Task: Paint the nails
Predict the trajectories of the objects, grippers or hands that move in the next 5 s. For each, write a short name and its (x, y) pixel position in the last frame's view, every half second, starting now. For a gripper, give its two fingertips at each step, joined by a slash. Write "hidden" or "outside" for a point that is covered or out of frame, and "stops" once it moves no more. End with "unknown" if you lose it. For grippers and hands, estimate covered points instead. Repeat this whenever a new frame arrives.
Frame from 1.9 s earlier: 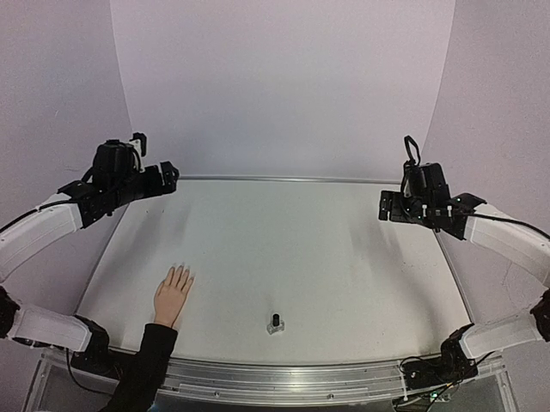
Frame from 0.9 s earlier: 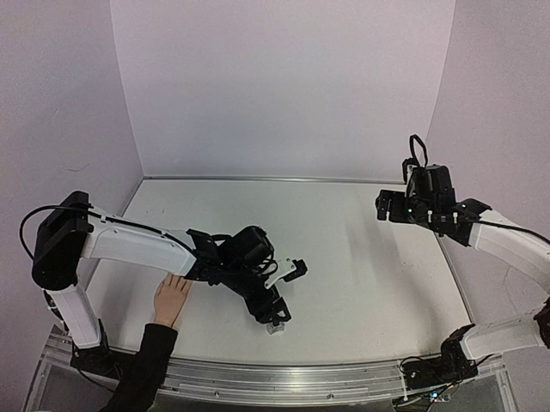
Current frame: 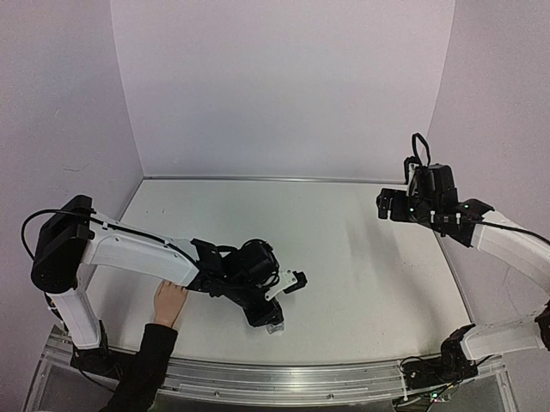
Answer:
clear nail polish bottle: (276, 327) (273, 319) (262, 220) (266, 212) (268, 227) (268, 224) (267, 224) (288, 203) (281, 200) (275, 196) (272, 193)
black nail polish brush cap: (275, 319) (272, 312) (256, 210) (261, 202) (265, 215) (265, 211) (264, 211) (285, 191) (279, 187) (273, 182) (271, 178)
left gripper: (271, 322)/(282, 319) (268, 314)/(279, 311) (256, 213)/(262, 209) (262, 205)/(267, 201) (266, 215)/(269, 211) (266, 213)/(269, 209) (266, 213)/(269, 209) (260, 196)/(260, 191) (273, 184)/(272, 180) (286, 173)/(285, 169) (283, 172)/(282, 167)
right gripper: (376, 203)/(381, 199) (365, 209)/(368, 204) (301, 237)/(310, 224) (269, 228)/(272, 217) (261, 225)/(266, 214) (262, 231)/(266, 215) (262, 227)/(266, 219) (282, 207)/(288, 200) (275, 204)/(280, 197) (268, 200)/(272, 194) (266, 197)/(269, 190)

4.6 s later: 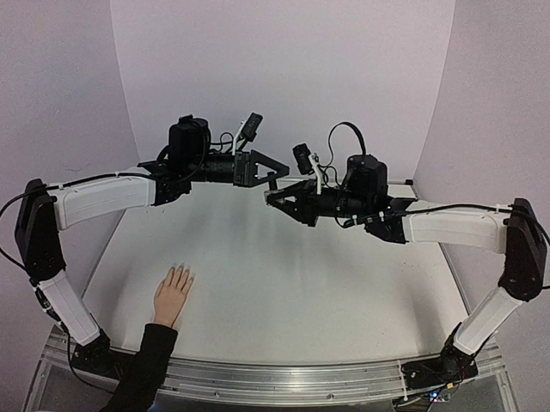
clear nail polish bottle: (274, 196) (272, 192) (270, 189) (268, 182) (273, 171) (273, 171) (266, 175) (259, 179) (264, 171) (268, 169) (263, 168)
black nail polish brush cap: (272, 181) (270, 178) (269, 174) (267, 167) (271, 155) (271, 156) (264, 160) (257, 163) (261, 155) (265, 154) (260, 153)
left gripper: (288, 172)/(287, 167) (282, 172)/(282, 167) (277, 172)/(276, 167) (274, 167)/(273, 164) (269, 152)/(264, 150) (257, 149)/(255, 145) (260, 155)/(258, 152) (262, 161)/(261, 158) (265, 155)/(260, 152) (259, 150)/(256, 146) (260, 150)/(259, 148)
right gripper: (267, 200)/(271, 193) (265, 196)/(269, 190) (263, 193)/(267, 186) (262, 185)/(268, 179) (267, 173)/(275, 169) (265, 175)/(271, 169) (259, 179)/(263, 173) (253, 182)/(256, 176) (257, 174)/(265, 170) (261, 173)/(268, 168) (257, 173)/(260, 167)

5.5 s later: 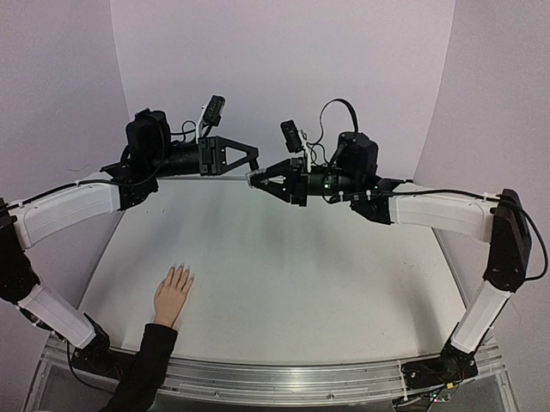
clear nail polish bottle: (256, 177) (255, 175) (259, 173) (262, 171) (261, 170) (256, 174) (254, 165) (266, 163) (266, 173) (257, 177) (254, 172)
black nail polish brush cap: (253, 161) (252, 159) (255, 157) (258, 155) (258, 153) (254, 158) (252, 149) (262, 148) (261, 158) (252, 161) (249, 155)
right gripper: (251, 181)/(253, 175) (249, 179)/(253, 173) (252, 177)/(256, 171) (255, 175)/(259, 169) (255, 174)/(258, 168) (250, 177)/(254, 172) (248, 169)/(253, 164) (259, 165)/(269, 161) (260, 177)/(266, 172) (251, 181)/(254, 175) (248, 176)/(251, 170)

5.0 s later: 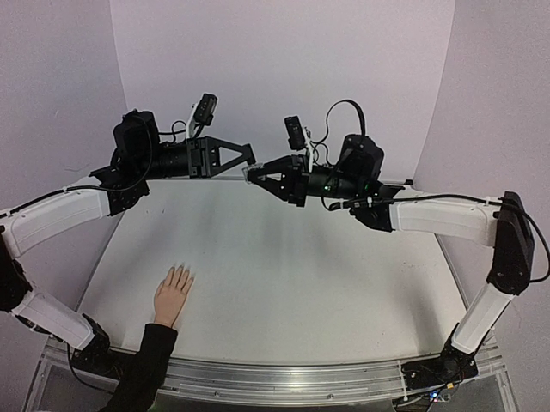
clear nail polish bottle: (253, 172) (259, 161) (265, 158) (269, 161) (259, 163) (264, 152) (267, 159) (262, 165) (258, 162) (257, 154) (265, 161)
black nail polish brush cap: (249, 154) (255, 143) (261, 141) (266, 144) (257, 145) (260, 135) (262, 143) (258, 149) (253, 145) (252, 138) (261, 146)
left gripper: (252, 154)/(250, 150) (259, 144)/(253, 141) (260, 140)/(255, 137) (258, 142)/(257, 138) (261, 144)/(259, 141) (265, 136)/(260, 133) (266, 141)/(261, 137) (259, 143)/(258, 139) (257, 143)/(255, 140) (257, 138)/(251, 135) (260, 141)/(258, 138)
right gripper: (247, 176)/(251, 170) (252, 162)/(261, 160) (258, 159)/(267, 156) (262, 164)/(267, 159) (253, 166)/(258, 161) (256, 154)/(267, 151) (260, 161)/(269, 158) (257, 169)/(260, 163) (252, 166)/(256, 161) (249, 156)/(260, 153) (258, 165)/(264, 160)

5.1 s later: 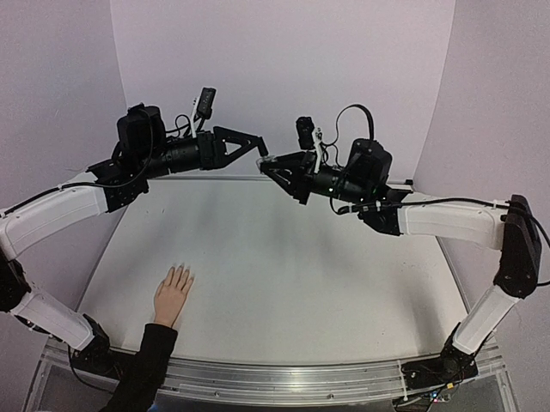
clear nail polish bottle: (266, 162) (261, 164) (258, 160) (259, 157) (266, 170) (259, 179) (255, 179) (255, 176) (252, 173) (251, 173) (256, 169)
black nail polish brush cap: (262, 147) (256, 147) (254, 143) (255, 141) (260, 155) (251, 164) (248, 164) (248, 163) (246, 159) (245, 159) (250, 154)
left gripper: (260, 142)/(259, 138) (258, 142)/(257, 138) (257, 141)/(255, 138) (259, 139)/(254, 136) (257, 145)/(256, 141) (256, 159)/(256, 154) (254, 162)/(254, 158) (253, 163)/(253, 158) (250, 160)/(249, 154) (249, 159)/(247, 154) (253, 146)/(252, 142)
right gripper: (260, 167)/(265, 161) (256, 168)/(259, 162) (253, 164)/(257, 159) (251, 160)/(260, 156) (260, 174)/(265, 168) (254, 183)/(257, 177) (250, 183)/(253, 177) (250, 181)/(253, 175) (246, 177)/(252, 171) (244, 177)/(251, 171) (249, 173)/(255, 167)

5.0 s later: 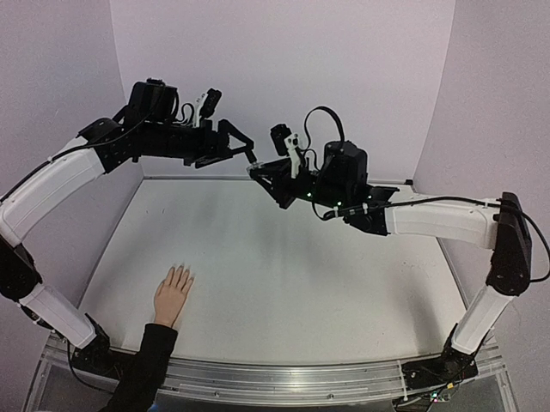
clear nail polish bottle: (256, 169) (255, 164) (254, 158) (253, 157) (262, 173) (258, 181) (257, 177) stops
black nail polish brush cap: (250, 154) (249, 147) (248, 138) (249, 140) (257, 158) (251, 167) (249, 162) (248, 164) (247, 163) (245, 160) (244, 158)
left gripper: (253, 146)/(252, 142) (252, 143)/(250, 139) (250, 140)/(249, 136) (249, 136)/(247, 132) (250, 139)/(249, 134) (253, 155)/(254, 150) (253, 160)/(254, 156) (253, 162)/(253, 158) (252, 162)/(253, 158) (250, 159)/(251, 155) (249, 158)/(250, 153)
right gripper: (249, 173)/(255, 167) (248, 168)/(253, 162) (248, 161)/(251, 156) (246, 161)/(252, 156) (256, 178)/(262, 172) (253, 186)/(257, 180) (251, 182)/(255, 176) stops

